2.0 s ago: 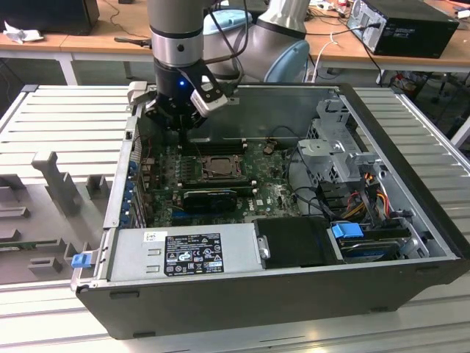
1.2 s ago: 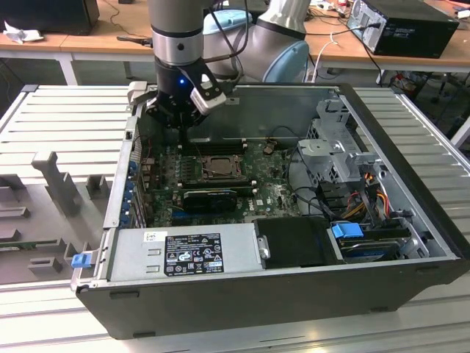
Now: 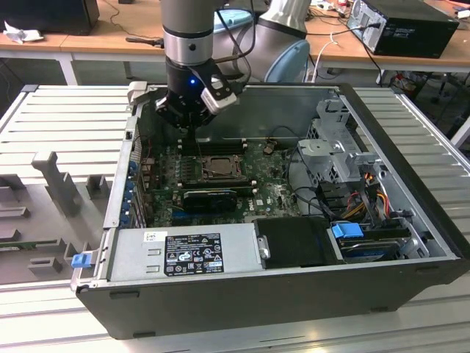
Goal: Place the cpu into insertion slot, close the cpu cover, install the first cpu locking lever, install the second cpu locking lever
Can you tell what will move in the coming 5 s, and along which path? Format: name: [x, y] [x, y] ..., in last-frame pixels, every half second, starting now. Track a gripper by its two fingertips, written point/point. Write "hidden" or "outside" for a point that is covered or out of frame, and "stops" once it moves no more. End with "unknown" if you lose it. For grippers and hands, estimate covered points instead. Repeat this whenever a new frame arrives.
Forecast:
first cpu locking lever: [199, 148] [206, 149] [212, 149] [217, 150] stops
gripper: [192, 143]/[191, 143] [196, 143]/[196, 144] [204, 145]/[203, 145] [208, 144]/[207, 144] [209, 143]/[209, 143] [213, 145]/[212, 145] [214, 144]/[213, 144] [217, 146]/[216, 146] [220, 148]/[220, 148] [223, 148]/[223, 148] [225, 149]/[225, 149]

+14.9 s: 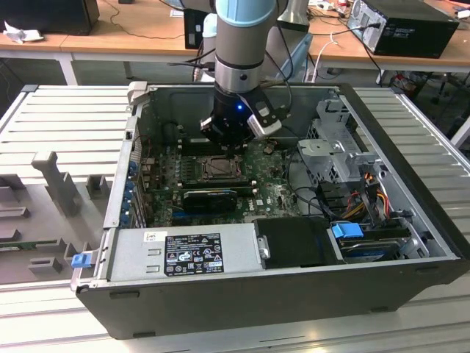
gripper: [229, 159]/[229, 159] [230, 157]/[229, 157] [230, 157]/[230, 157] [231, 162]/[230, 162] [231, 163]/[231, 163] [232, 165]/[231, 165] [232, 170]/[232, 170] [232, 168]/[232, 168] [231, 171]/[230, 171] [219, 173]/[218, 173] [215, 177]/[215, 177]

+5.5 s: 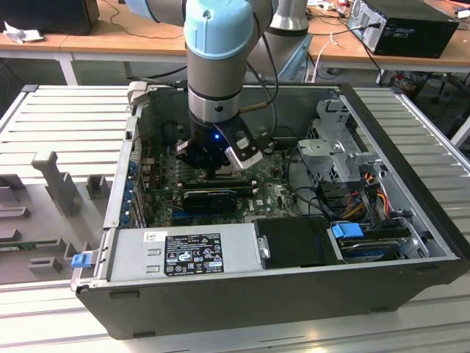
gripper: [211, 179]/[211, 179] [207, 179]/[207, 179] [207, 179]/[206, 179] [206, 180]/[206, 180] [206, 181]/[206, 181] [205, 182]/[205, 182] [204, 182]/[204, 182] [203, 182]/[203, 182] stops

